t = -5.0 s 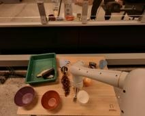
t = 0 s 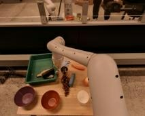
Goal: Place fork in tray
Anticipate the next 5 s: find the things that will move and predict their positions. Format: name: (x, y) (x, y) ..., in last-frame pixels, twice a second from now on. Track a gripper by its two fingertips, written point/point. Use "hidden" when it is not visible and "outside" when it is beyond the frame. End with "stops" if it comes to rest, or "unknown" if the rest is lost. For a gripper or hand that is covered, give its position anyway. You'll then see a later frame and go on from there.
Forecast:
metal fork: (57, 70) (57, 70) (56, 70) (55, 70) (53, 68) (51, 67) (49, 65) (47, 64) (45, 63) (43, 62) (42, 61)
robot's right gripper: (59, 67)/(58, 67) (58, 66)/(57, 66) (57, 65)/(57, 65) (56, 65)/(55, 64) (55, 63)/(54, 63) (53, 62)/(52, 62) (51, 61)/(50, 61) (48, 60)/(48, 60) (47, 59)/(46, 59) (46, 58)/(45, 58) (44, 58)/(44, 57)

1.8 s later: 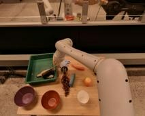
metal fork: (54, 69) (52, 67) (50, 66) (47, 64) (46, 63) (44, 62) (42, 62) (42, 61) (42, 61) (47, 65) (47, 65)
robot's right gripper: (55, 64)/(55, 64) (53, 62)/(53, 62) (51, 61)/(51, 61) (49, 61)/(49, 60) (47, 59)/(47, 59) (46, 59)/(45, 58) (45, 58)/(44, 57) (45, 58)/(43, 57) (48, 60)/(38, 55) (49, 60)/(38, 54) (49, 60)/(38, 54)

